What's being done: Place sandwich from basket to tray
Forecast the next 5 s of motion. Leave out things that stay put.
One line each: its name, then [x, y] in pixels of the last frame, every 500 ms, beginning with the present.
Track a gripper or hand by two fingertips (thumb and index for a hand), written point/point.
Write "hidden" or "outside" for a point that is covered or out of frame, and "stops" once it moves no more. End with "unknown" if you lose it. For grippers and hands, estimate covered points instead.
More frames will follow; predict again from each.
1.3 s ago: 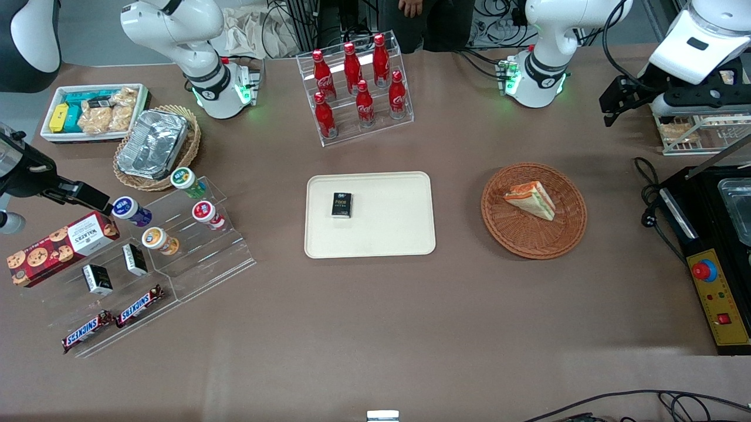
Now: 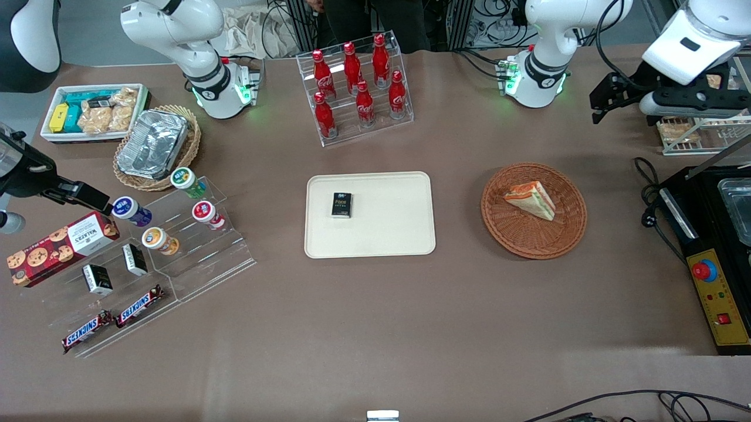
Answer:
gripper: [596, 120]/[646, 121] [601, 128]/[646, 119] [588, 154]/[623, 134] [568, 172]/[593, 145] [553, 190]/[568, 162] [541, 202]/[552, 174] [533, 211]/[544, 184] [529, 212]/[540, 186] [530, 204]/[535, 193] [539, 205]/[542, 198] [544, 194]/[550, 189]

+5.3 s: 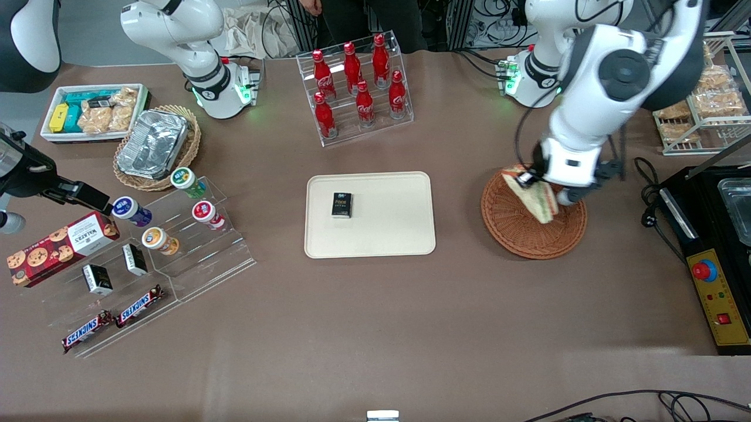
wrapped triangular sandwich: [532, 195] [477, 188] [446, 192] [432, 200] [423, 205] stops
person's hand: [320, 8]/[317, 15] [319, 7]/[316, 14] [319, 7]/[316, 14] [319, 7]/[316, 14] [319, 7]/[316, 14] [328, 6]/[324, 13] [350, 7]/[345, 13] [368, 2]/[363, 7] outside [395, 5]/[391, 11] [407, 9]/[402, 18]
gripper: [525, 187]/[532, 182] [467, 175]/[475, 173] [437, 174]/[444, 173] [423, 192]/[430, 192] [415, 197]/[421, 198] [410, 202]/[428, 202] [417, 205]/[451, 200] [459, 201]/[498, 195] [499, 187]/[542, 184] [553, 161]/[598, 168] [577, 165]/[624, 171]

